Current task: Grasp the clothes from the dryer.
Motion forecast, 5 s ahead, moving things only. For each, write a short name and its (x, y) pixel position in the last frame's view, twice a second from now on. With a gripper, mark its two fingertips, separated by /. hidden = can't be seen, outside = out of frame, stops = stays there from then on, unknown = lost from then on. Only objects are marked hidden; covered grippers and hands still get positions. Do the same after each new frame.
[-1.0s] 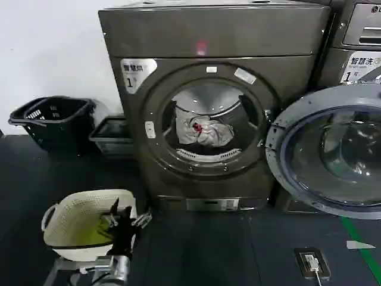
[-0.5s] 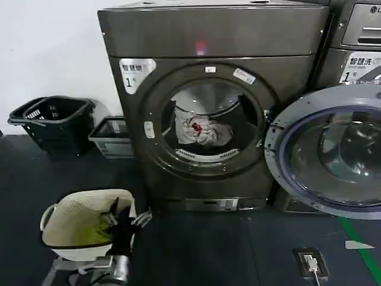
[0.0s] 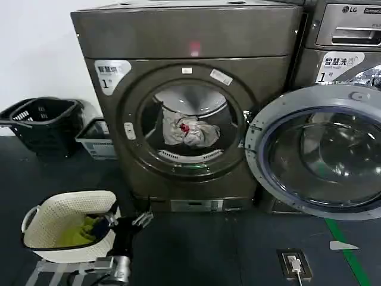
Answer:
light gray garment with red print: (190, 129) (181, 130) (176, 131) (171, 132) (170, 136) (170, 143) (167, 150) (164, 159) (161, 171) (154, 185) hidden
robot's left gripper: (127, 193)/(150, 192) (127, 193)/(150, 192) (127, 193)/(150, 193) (128, 188)/(151, 188) (131, 185)/(154, 186) (130, 185)/(154, 186) (130, 184)/(153, 185) (129, 184)/(153, 185) (129, 183)/(152, 184) (129, 183)/(152, 183) (131, 182)/(154, 182)

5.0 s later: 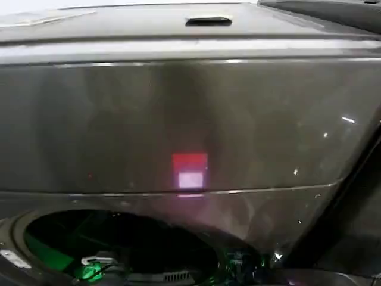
robot's left gripper: (131, 182)/(154, 182) (139, 162)/(159, 161) (147, 145)/(165, 145) (166, 145)/(182, 150) (184, 158)/(191, 173) (175, 175)/(175, 191) (172, 181)/(171, 196) (181, 186)/(181, 186) (186, 184)/(186, 184) (194, 150)/(194, 150) (159, 125)/(159, 125)

